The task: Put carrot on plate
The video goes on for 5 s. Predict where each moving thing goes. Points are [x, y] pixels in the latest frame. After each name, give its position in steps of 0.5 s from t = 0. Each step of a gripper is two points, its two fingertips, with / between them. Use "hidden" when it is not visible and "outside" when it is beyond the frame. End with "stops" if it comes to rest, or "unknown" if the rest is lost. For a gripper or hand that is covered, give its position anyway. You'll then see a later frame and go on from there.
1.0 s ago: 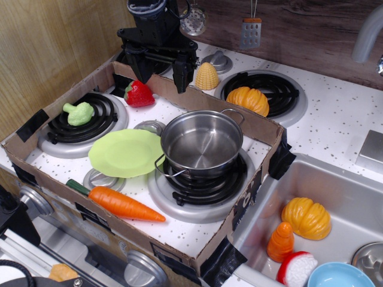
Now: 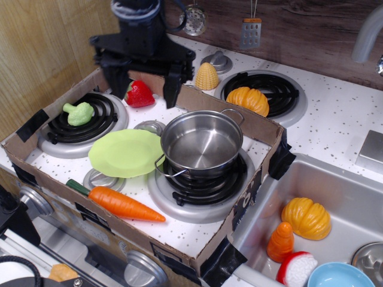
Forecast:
orange toy carrot with green stem: [119, 203] [119, 203] [119, 203] [119, 203] [119, 203] [119, 202] [121, 201] [124, 201] [127, 198] [118, 170] [111, 139]
light green plate: [127, 153] [127, 153] [127, 153] [127, 153] [127, 153] [125, 151] [123, 149] [122, 148] [123, 145] stops
black robot gripper: [120, 99]/[170, 108] [108, 160]/[163, 148] [118, 198]/[171, 176] [125, 191]/[170, 168] [111, 178]/[150, 155] [111, 190]/[147, 167] [112, 212]/[143, 187] [119, 215]/[147, 191] [127, 215]/[147, 199] [116, 187]/[139, 174] [105, 157]/[130, 146]

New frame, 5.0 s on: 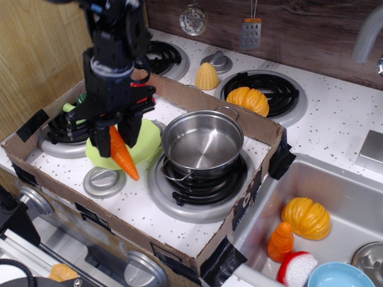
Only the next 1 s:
orange toy carrot with green stem: [111, 139] [109, 132] [109, 130]
black robot gripper: [105, 157]/[130, 146] [100, 150]/[127, 142] [98, 150]/[135, 141]

